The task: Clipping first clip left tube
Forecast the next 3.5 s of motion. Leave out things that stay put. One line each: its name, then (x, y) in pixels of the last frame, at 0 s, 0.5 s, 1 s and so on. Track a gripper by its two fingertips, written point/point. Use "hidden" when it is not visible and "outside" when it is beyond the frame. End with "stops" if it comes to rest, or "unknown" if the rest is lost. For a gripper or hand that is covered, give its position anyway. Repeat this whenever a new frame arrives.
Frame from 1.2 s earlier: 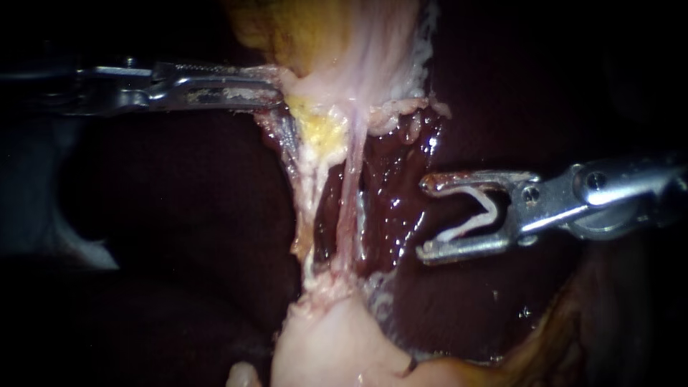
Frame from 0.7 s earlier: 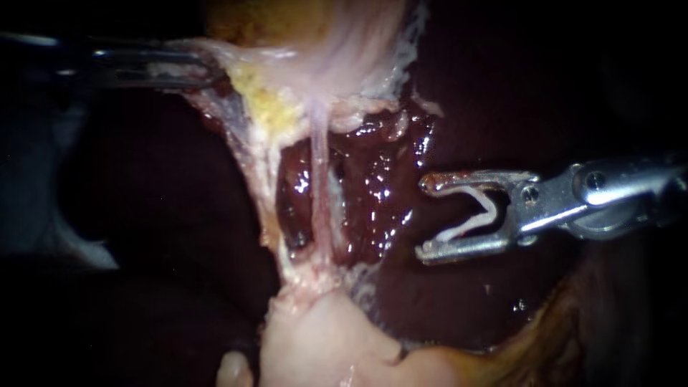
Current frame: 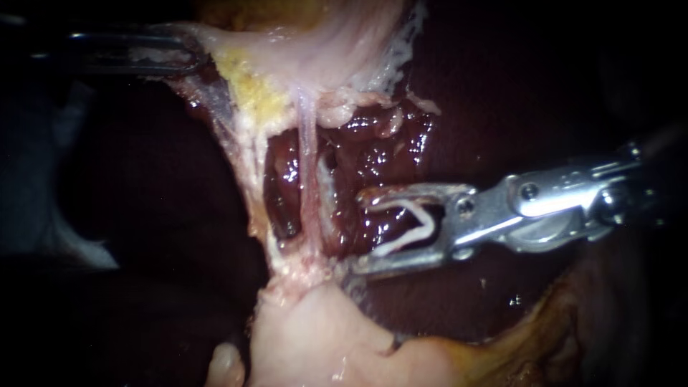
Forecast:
white surgical clip: (406, 226) (329, 238) (317, 240) (284, 255) (251, 271) (239, 283) (229, 292) (227, 292)
right gripper: (360, 199)/(353, 268) (289, 214)/(279, 278) (279, 216)/(274, 278) (250, 234)/(241, 293) (220, 253)/(209, 309) (209, 265)/(197, 318) (199, 277)/(188, 322) (197, 289)/(193, 302)

